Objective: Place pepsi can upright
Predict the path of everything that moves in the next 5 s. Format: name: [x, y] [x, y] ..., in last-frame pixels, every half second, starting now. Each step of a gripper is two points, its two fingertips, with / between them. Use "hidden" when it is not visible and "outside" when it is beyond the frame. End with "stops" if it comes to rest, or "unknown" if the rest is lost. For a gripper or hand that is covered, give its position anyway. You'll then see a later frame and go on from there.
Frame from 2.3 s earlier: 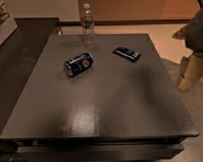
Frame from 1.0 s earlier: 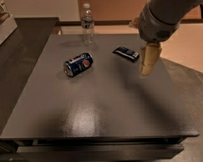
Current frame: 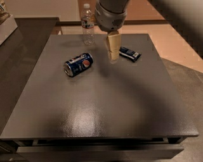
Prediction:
blue Pepsi can: [78, 65] [78, 65] [78, 65] [78, 65] [78, 65] [78, 65] [77, 64] [80, 61] [83, 58] [86, 54] [88, 53]
robot gripper: [113, 63]/[91, 21] [105, 65]/[78, 31] [100, 68]/[72, 39] [100, 71]/[72, 45] [97, 72]/[73, 52] [91, 71]/[75, 57] [88, 69]/[74, 56] [91, 66]/[78, 53] [95, 62]/[81, 49] [99, 59]/[85, 45] [101, 58]/[86, 44]

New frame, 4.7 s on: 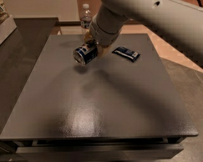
blue Pepsi can: [87, 53] [88, 53] [89, 53] [90, 53] [86, 52] [81, 51] [76, 51] [75, 50] [69, 48] [65, 47] [69, 51]
robot gripper: [100, 57]/[86, 43] [100, 57]/[86, 43] [102, 55]/[86, 42] [101, 52]/[83, 41] [94, 47]/[77, 43] [86, 43]/[70, 44] [79, 41]/[63, 46] [77, 40]/[61, 45] [71, 38]/[56, 44] [66, 37]/[53, 45] [69, 40]/[57, 50]

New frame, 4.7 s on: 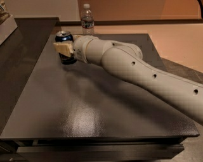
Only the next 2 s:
blue Pepsi can: [66, 48] [70, 52] [72, 56] [71, 59] [70, 60]
robot gripper: [67, 38]/[54, 46] [70, 42]/[58, 51] [72, 45]/[60, 56] [71, 48]/[60, 59] [70, 48]/[58, 60]

